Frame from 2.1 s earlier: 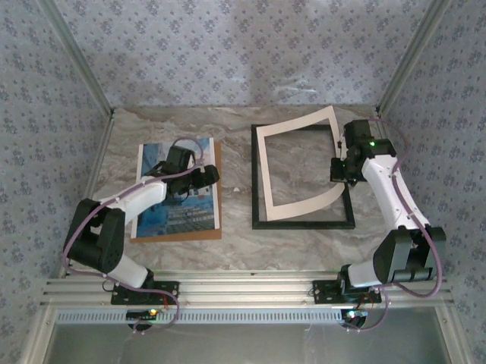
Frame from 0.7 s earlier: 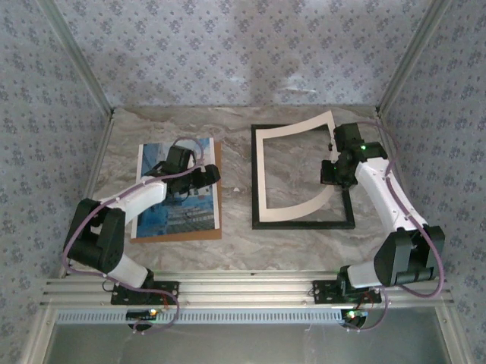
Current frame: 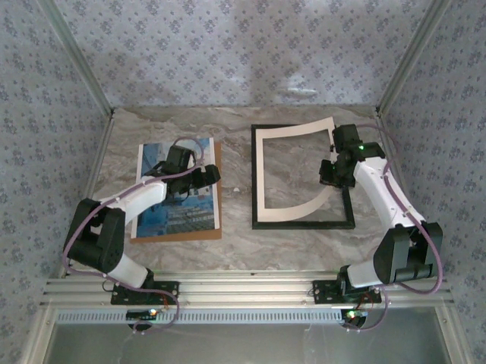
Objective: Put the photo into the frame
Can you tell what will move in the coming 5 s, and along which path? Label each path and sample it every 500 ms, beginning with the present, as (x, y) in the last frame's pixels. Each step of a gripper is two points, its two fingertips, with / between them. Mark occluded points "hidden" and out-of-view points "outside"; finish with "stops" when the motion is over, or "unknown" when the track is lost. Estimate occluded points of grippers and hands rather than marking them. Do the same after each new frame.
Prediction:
robot's left gripper: (195, 184)/(216, 176) (194, 186)/(216, 178) (193, 186)/(215, 178) (192, 187)/(214, 179) (191, 188)/(213, 180) (191, 188)/(213, 181) (191, 188)/(213, 181) (180, 194)/(201, 184) (170, 205)/(191, 193) (177, 202)/(195, 189) (177, 202)/(196, 188)
robot's right gripper: (325, 182)/(329, 182) (321, 181)/(340, 185) (320, 182)/(350, 186) (317, 175)/(346, 178) (326, 201)/(353, 208) (322, 202)/(347, 211) (320, 193)/(346, 202) (293, 175)/(316, 181) (233, 182)/(242, 182) (221, 189)/(226, 190) (218, 191)/(225, 192)

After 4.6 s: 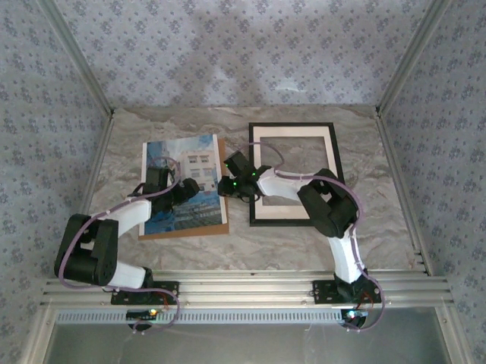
printed building photo: (181, 184) (182, 184) (185, 183) (186, 182) (187, 182) (188, 180) (201, 174) (222, 165) (239, 157) stops
robot's left gripper: (177, 202)/(196, 189) (178, 201)/(196, 188) (180, 200)/(199, 187) (181, 199)/(199, 186) (181, 199)/(200, 186) (181, 198)/(200, 186) (177, 179)/(200, 173) (225, 187)/(246, 202) (247, 189)/(260, 208) (251, 194)/(256, 201) (254, 198)/(254, 199)
robot's right gripper: (221, 191)/(226, 192) (218, 191)/(224, 192) (218, 189)/(226, 190) (216, 185)/(222, 187) (219, 191)/(225, 193) (222, 193)/(223, 193) (234, 178)/(234, 178) (265, 166)/(265, 166) (271, 168)/(271, 168) (271, 166)/(271, 166) (268, 161)/(277, 166)

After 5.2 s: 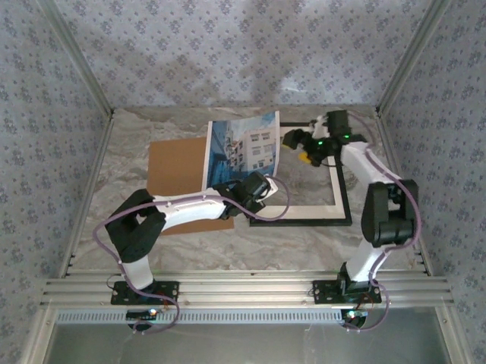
printed building photo: (242, 155) (243, 135) (242, 128) (226, 133) (205, 132) (193, 140) (193, 150) (192, 160) (191, 164) (190, 168) (211, 171)
robot's left gripper: (253, 196)/(254, 197) (254, 136)/(254, 136) (221, 125)/(222, 125) (197, 139)/(197, 138) (172, 149)/(172, 148) (160, 167)/(160, 167) (158, 168)/(158, 168) (161, 173)/(161, 172) (164, 181)/(164, 180) (164, 191)/(167, 173) (157, 199)/(163, 175)
robot's right gripper: (282, 144)/(298, 157) (315, 139)/(332, 152) (312, 144)/(329, 156) (271, 159)/(290, 167) (242, 169)/(260, 177) (218, 180)/(235, 189) (207, 185)/(224, 194) (208, 178)/(220, 188) (212, 174)/(217, 178) (214, 178)/(214, 178) (242, 173)/(242, 173)

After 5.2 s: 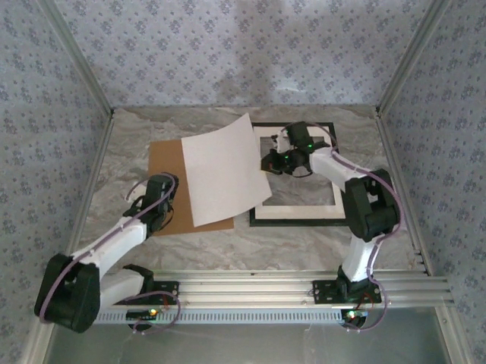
printed building photo: (225, 173) (264, 174) (286, 169) (292, 169) (294, 169) (293, 168) stops
robot's left gripper: (161, 203)/(169, 179) (182, 191)/(193, 170) (186, 189)/(198, 169) stops
robot's right gripper: (260, 169)/(260, 169) (304, 172)/(304, 172) (321, 168)/(321, 168) (330, 169)/(330, 169) (333, 170)/(333, 170) (329, 169)/(329, 169) (329, 168)/(329, 168) (331, 167)/(331, 167) (326, 173)/(326, 173) (321, 168)/(321, 168) (321, 168)/(321, 168)

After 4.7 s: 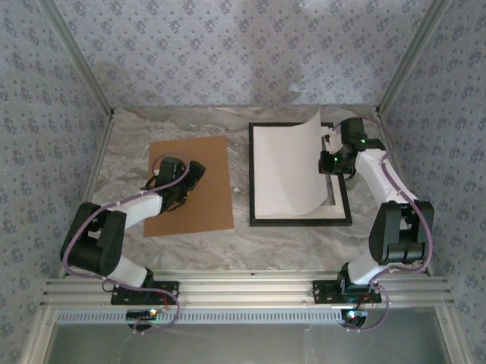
robot's left gripper: (189, 190)/(201, 170) (189, 190)/(202, 170) (190, 188)/(202, 169) (190, 188)/(202, 169) (188, 189)/(200, 169) (183, 191)/(196, 172) (180, 192)/(194, 173) (179, 193)/(194, 174) (174, 191)/(187, 172) (146, 194)/(158, 173) (136, 199)/(151, 180)
robot's right gripper: (321, 168)/(321, 168) (319, 171)/(319, 171) (320, 172)/(333, 173) (332, 165)/(352, 168) (268, 167)/(286, 165) (267, 177)/(285, 175) (266, 177)/(285, 174) (264, 176)/(282, 173) (260, 168)/(284, 163) (247, 161)/(267, 160) (216, 184)/(233, 183)

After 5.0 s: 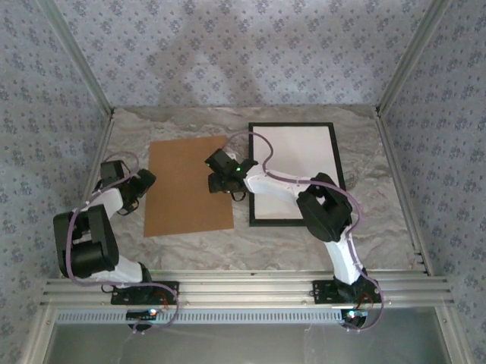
brown backing board: (188, 186) (188, 186) (188, 186) (190, 184) (203, 181) (212, 179) (215, 180) (218, 180) stops
robot's left gripper: (136, 199)/(151, 180) (138, 200)/(153, 182) (147, 195)/(164, 179) (150, 193)/(167, 178) (166, 189)/(183, 176) (174, 187)/(192, 175) (177, 188)/(196, 176) stops
robot's right gripper: (216, 184)/(233, 183) (217, 182)/(234, 182) (213, 182)/(229, 183) (215, 179)/(231, 181) (228, 169)/(244, 172) (238, 176)/(254, 179) (244, 173)/(261, 177) (247, 177)/(263, 181) (245, 175)/(260, 180) (244, 175)/(261, 180) (245, 179)/(264, 184)

